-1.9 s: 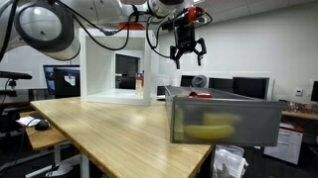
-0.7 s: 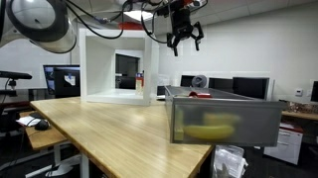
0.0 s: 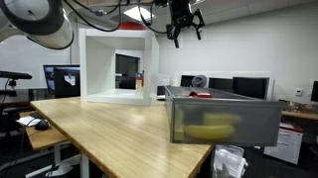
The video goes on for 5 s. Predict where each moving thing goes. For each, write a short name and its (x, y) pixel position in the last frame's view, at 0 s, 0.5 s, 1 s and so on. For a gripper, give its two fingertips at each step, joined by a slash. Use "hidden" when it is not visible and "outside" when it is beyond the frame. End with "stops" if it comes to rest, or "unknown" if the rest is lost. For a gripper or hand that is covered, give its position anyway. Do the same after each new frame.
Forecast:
gripper: (199, 40)/(179, 48) (198, 33)/(178, 42) (197, 29)/(177, 38) (196, 26)/(176, 37) (194, 27)/(174, 37) (194, 27)/(174, 37) (195, 26)/(176, 36) (195, 24)/(177, 35) (192, 19)/(174, 31) (191, 11)/(173, 24) (191, 8)/(173, 22)

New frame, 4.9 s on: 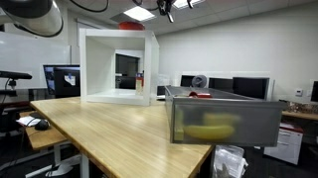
gripper: (191, 9)/(173, 22) (189, 8)/(172, 21) (187, 9)/(170, 22) (182, 12)/(165, 24) (179, 18)/(162, 29) (178, 28)/(160, 37) (178, 37)/(160, 45) (178, 44)/(160, 52) (179, 46)/(160, 53) (179, 46)/(160, 53) (177, 49)/(159, 55)

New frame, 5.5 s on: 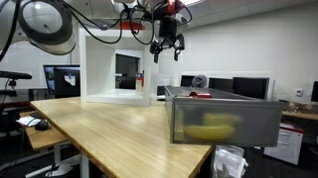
gripper: (175, 60)/(157, 63) (177, 69)/(158, 70) (177, 78)/(159, 78) (181, 87)/(164, 87) (187, 89)/(171, 90) (190, 85)/(175, 86) (190, 88)/(175, 89) (191, 96)/(176, 96) (193, 101)/(178, 100) (194, 99)/(181, 99) (193, 99)/(181, 98)

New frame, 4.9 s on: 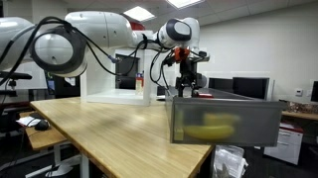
gripper: (193, 99)/(181, 99) (195, 97)/(183, 97) (196, 100)/(185, 99) (196, 106)/(185, 105) (196, 106)/(186, 105) (194, 105)/(185, 105) (188, 103)/(175, 102) (186, 103)/(172, 101) (187, 105)/(172, 103) (188, 106)/(173, 104) (189, 109)/(175, 105)

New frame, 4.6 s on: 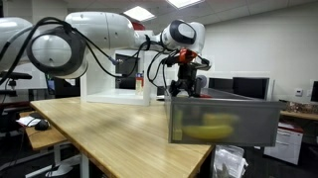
gray translucent bin: (221, 117) (223, 117) (224, 118) (225, 118) stops
yellow banana: (208, 132) (211, 133) (214, 133) (216, 134) (217, 135) (219, 135) stops
gripper: (188, 106)/(173, 104) (189, 110)/(175, 106) (188, 114)/(177, 107) (187, 115)/(178, 108) (185, 120)/(177, 112) (183, 118)/(178, 113) (183, 104)/(181, 103) (183, 99)/(180, 97) (188, 101)/(181, 97) (197, 99)/(186, 94) (197, 99)/(187, 95)

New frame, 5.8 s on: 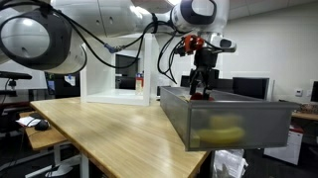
green tin can: (216, 122) (216, 122) (216, 122) (216, 122) (216, 122) (213, 118) (208, 103) (211, 88) (207, 80) (204, 73) (202, 68)
gripper: (204, 100)/(193, 95) (207, 106)/(195, 100) (209, 114)/(197, 108) (209, 116)/(197, 111) (209, 116)/(199, 112) (210, 115)/(200, 111) (216, 100)/(205, 99) (227, 81)/(215, 82) (235, 69)/(222, 70) (223, 66)/(211, 67) (207, 60)/(194, 60)

